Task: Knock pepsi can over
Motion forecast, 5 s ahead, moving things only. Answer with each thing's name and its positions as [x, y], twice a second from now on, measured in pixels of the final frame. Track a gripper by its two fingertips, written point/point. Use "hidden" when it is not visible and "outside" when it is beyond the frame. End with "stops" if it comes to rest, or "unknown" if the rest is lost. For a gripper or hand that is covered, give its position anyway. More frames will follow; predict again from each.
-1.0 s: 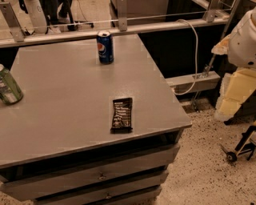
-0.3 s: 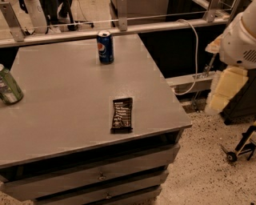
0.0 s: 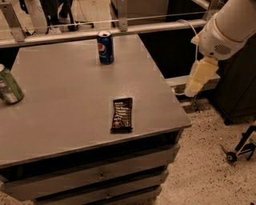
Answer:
blue Pepsi can: [105, 47] [105, 47] [105, 47] [105, 47] [105, 47] [105, 47] [105, 47] [105, 47] [100, 48] [84, 58] [75, 62]
robot gripper with yellow fingers: [188, 94]/[192, 41] [178, 84]/[184, 36] [161, 73]/[171, 30] [139, 61]/[153, 23] [122, 55]/[135, 22] [109, 55]/[119, 24] [98, 57]/[107, 29] [96, 60]/[103, 33] [91, 62]/[96, 34] [84, 63]/[87, 32] [83, 64]/[83, 30]

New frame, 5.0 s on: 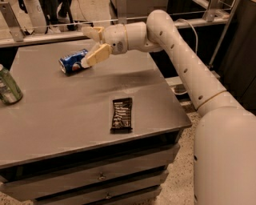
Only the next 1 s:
blue Pepsi can: [75, 62] [72, 58] [71, 58]
robot gripper with yellow fingers: [83, 64]/[83, 30] [97, 61]/[102, 27] [110, 58]/[118, 25]

